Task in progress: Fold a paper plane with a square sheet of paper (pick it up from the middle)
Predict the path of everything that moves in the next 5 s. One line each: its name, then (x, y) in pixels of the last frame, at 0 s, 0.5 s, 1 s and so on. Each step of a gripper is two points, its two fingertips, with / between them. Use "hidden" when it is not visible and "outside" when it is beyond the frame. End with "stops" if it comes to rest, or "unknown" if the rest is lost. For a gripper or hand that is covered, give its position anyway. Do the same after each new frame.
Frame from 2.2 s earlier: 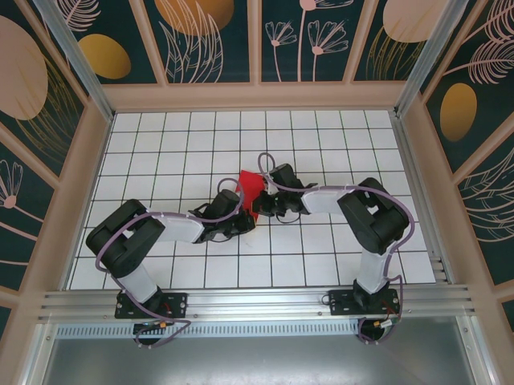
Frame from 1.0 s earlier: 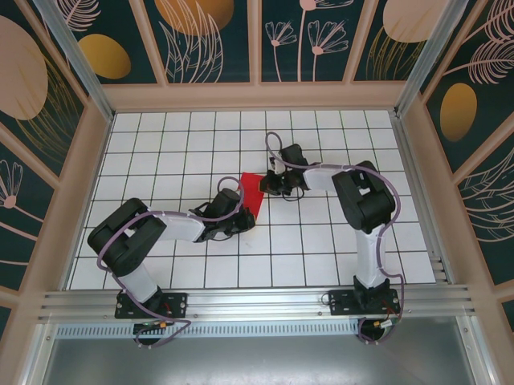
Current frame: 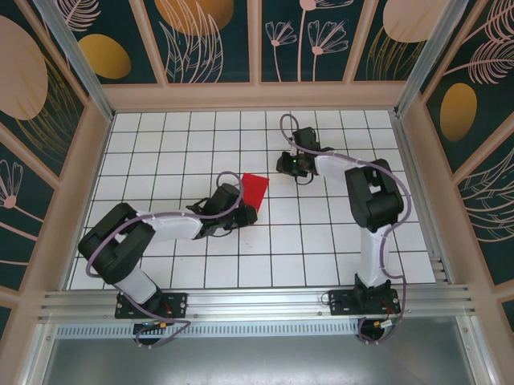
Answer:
red folded paper: (247, 199) (247, 199) (246, 200) (242, 205) stops
robot's left gripper: (249, 217)/(255, 216) (211, 198)/(230, 189) (198, 213)/(220, 200) (201, 215)/(222, 202) (202, 219)/(222, 205) (204, 218)/(221, 207) (212, 223)/(228, 212) (220, 224)/(236, 215) (221, 227)/(237, 218) (226, 223)/(239, 217) (238, 210)/(248, 204)
robot's right gripper: (279, 168)/(282, 168) (253, 184)/(263, 184) (247, 185)/(255, 183) (240, 192)/(247, 190) (241, 213)/(246, 212) (240, 206)/(245, 206) (245, 192)/(251, 192) stops

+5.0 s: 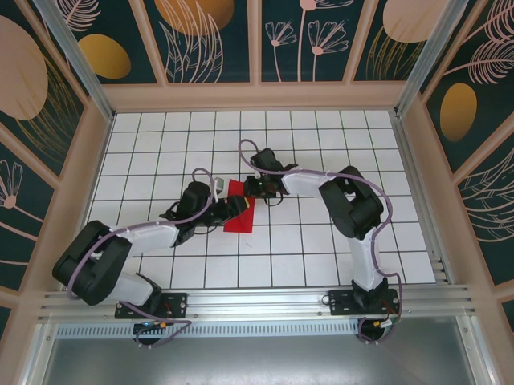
robot's right gripper: (247, 192)/(252, 193) (248, 193)/(253, 194) (250, 207)/(257, 208) (245, 209)/(251, 209) (245, 209)/(252, 209) (244, 209)/(250, 209) (246, 212)/(249, 212) (249, 207)/(250, 207) (252, 206)/(252, 206) stops

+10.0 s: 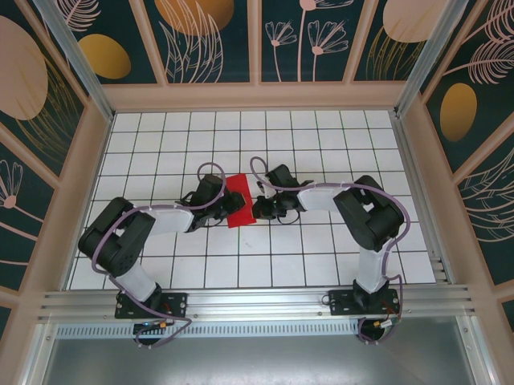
robot's left gripper: (238, 204)/(243, 201) (244, 207)/(248, 205) (242, 207)/(245, 206) (240, 207)/(242, 205) (240, 207)/(242, 205) (240, 207)/(242, 205) (240, 206)/(241, 205) (239, 206)/(241, 205) (228, 203)/(231, 201) (236, 194)/(240, 193) (242, 202)/(246, 200)

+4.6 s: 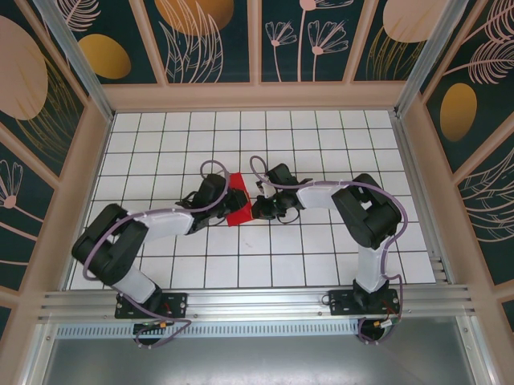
robot's left gripper: (241, 199)/(245, 197) (241, 203)/(245, 201) (236, 199)/(240, 197) (236, 196)/(240, 194) (241, 204)/(245, 202) (239, 206)/(242, 205) (236, 205)/(239, 203) (229, 201)/(232, 200) (215, 197)/(219, 195) (221, 189)/(225, 188) (229, 196)/(231, 195)

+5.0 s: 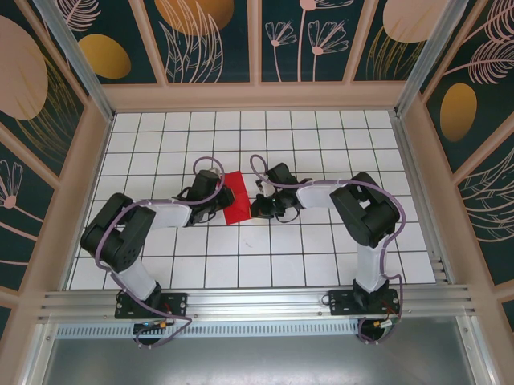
robot's left gripper: (229, 196)/(231, 195) (227, 198)/(228, 197) (227, 197)/(227, 197) (227, 197)/(227, 197) (227, 197)/(228, 196) (227, 197)/(228, 196) (227, 197)/(228, 196) (227, 196)/(228, 196) (226, 196)/(231, 194) (244, 197)/(246, 196) (245, 205)/(246, 204)
robot's right gripper: (252, 215)/(253, 216) (247, 207)/(248, 207) (238, 206)/(239, 206) (239, 208)/(240, 208) (249, 208)/(249, 208) (248, 209)/(249, 209) (256, 208)/(256, 208) (251, 211)/(252, 211) stops

